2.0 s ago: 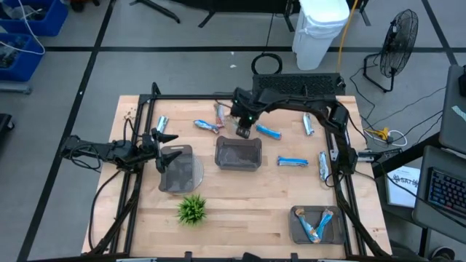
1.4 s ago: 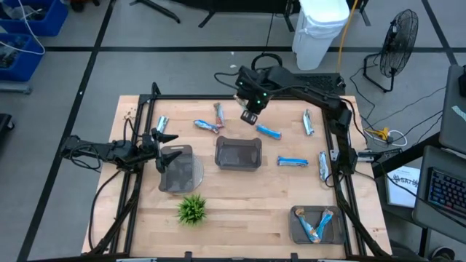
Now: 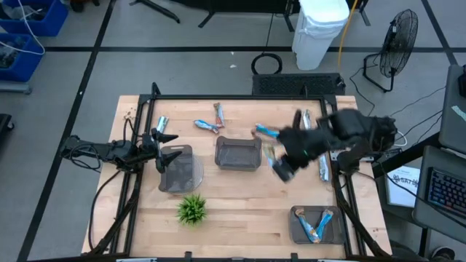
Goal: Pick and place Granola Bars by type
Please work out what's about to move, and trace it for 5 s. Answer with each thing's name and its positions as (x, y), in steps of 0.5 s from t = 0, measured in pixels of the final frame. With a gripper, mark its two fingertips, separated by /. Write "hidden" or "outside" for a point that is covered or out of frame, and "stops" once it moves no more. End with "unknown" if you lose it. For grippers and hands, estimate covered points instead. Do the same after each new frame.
green and brown granola bar: (270, 156) (291, 196) (299, 216) (299, 222) (298, 223) (298, 223) hidden hidden (296, 225) stops
robot's right gripper: (278, 170)/(278, 170) (302, 211)/(302, 211) (305, 226)/(305, 226) (304, 236)/(304, 236) (309, 233)/(309, 233) (304, 232)/(304, 232) (298, 233)/(298, 233) (295, 236)/(300, 232) (298, 237)/(304, 232) (292, 218)/(296, 212) (272, 174)/(274, 166)

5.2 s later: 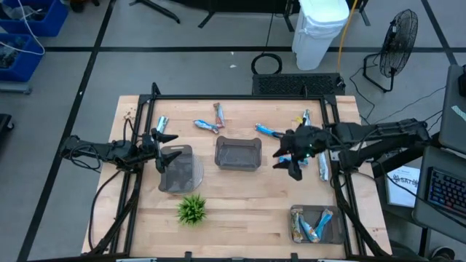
blue granola bar: (293, 162) (293, 162) (293, 162) (293, 162) (293, 162) (293, 162) (293, 162) (293, 155) (290, 143) (274, 141) (245, 130)
robot's right gripper: (272, 166)/(272, 157) (294, 151)/(294, 140) (295, 146)/(296, 132) (296, 163)/(297, 150) (298, 169)/(299, 156) (299, 170)/(300, 159) (300, 166)/(300, 163) (302, 160)/(302, 160) (298, 151)/(298, 151) (274, 147)/(274, 147) (241, 136)/(241, 137)

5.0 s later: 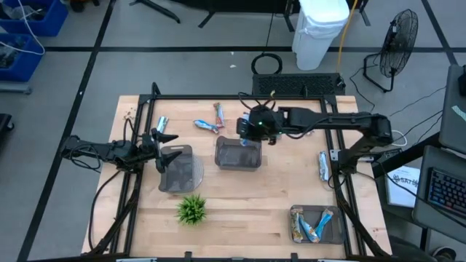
blue granola bar: (245, 130) (233, 142) (228, 149) (228, 151) (227, 151) (227, 151) (230, 154) stops
robot's right gripper: (241, 136)/(241, 137) (231, 149)/(231, 149) (225, 155)/(225, 155) (224, 157)/(225, 157) (223, 155)/(225, 155) (221, 151)/(227, 153) (220, 154)/(226, 156) (221, 139)/(226, 140) (239, 128)/(246, 127) (286, 130)/(295, 127) (294, 145)/(306, 141)

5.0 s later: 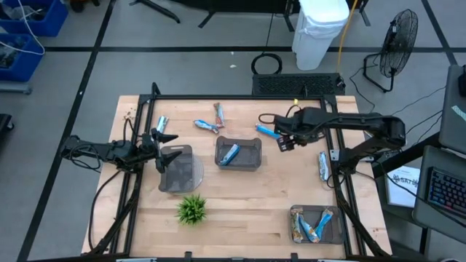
silver and blue granola bar: (323, 166) (323, 166) (323, 166) (323, 166) (323, 166) (318, 165) (311, 163) (312, 163) (304, 159) (294, 157) (290, 154)
robot's right gripper: (294, 145)/(306, 141) (304, 155)/(318, 151) (313, 160)/(326, 156) (315, 161)/(328, 159) (319, 161)/(327, 160) (323, 160)/(323, 160) (310, 157)/(310, 157) (311, 156)/(311, 156) (306, 151)/(306, 151) (294, 147)/(294, 147) (290, 145)/(290, 145)

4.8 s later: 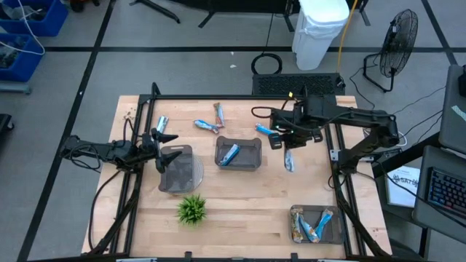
silver and blue granola bar: (288, 156) (293, 150) (261, 143) (253, 146) (244, 149) (241, 153) (241, 156) stops
robot's right gripper: (290, 147)/(290, 147) (293, 142)/(293, 142) (262, 136)/(262, 136) (251, 139)/(251, 139) (242, 141)/(242, 141) (240, 148)/(240, 148) (240, 151)/(240, 151) (238, 148)/(244, 148) (251, 140)/(258, 137) (277, 133)/(283, 132) (289, 122)/(298, 121)

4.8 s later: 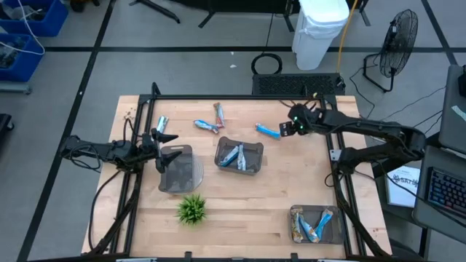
silver and blue granola bar: hidden (308, 122) (308, 122) (307, 122) (306, 121) (303, 116) (298, 107) (291, 96) (282, 82) (265, 85) (242, 111)
robot's right gripper: (285, 128)/(293, 126) (296, 118)/(305, 118) (303, 122)/(312, 122) (304, 129)/(313, 129) (303, 129)/(308, 129) (302, 127)/(303, 127) (296, 119)/(297, 119) (287, 106)/(288, 106) (278, 93)/(279, 93) (261, 94)/(262, 94) (239, 119)/(240, 119)

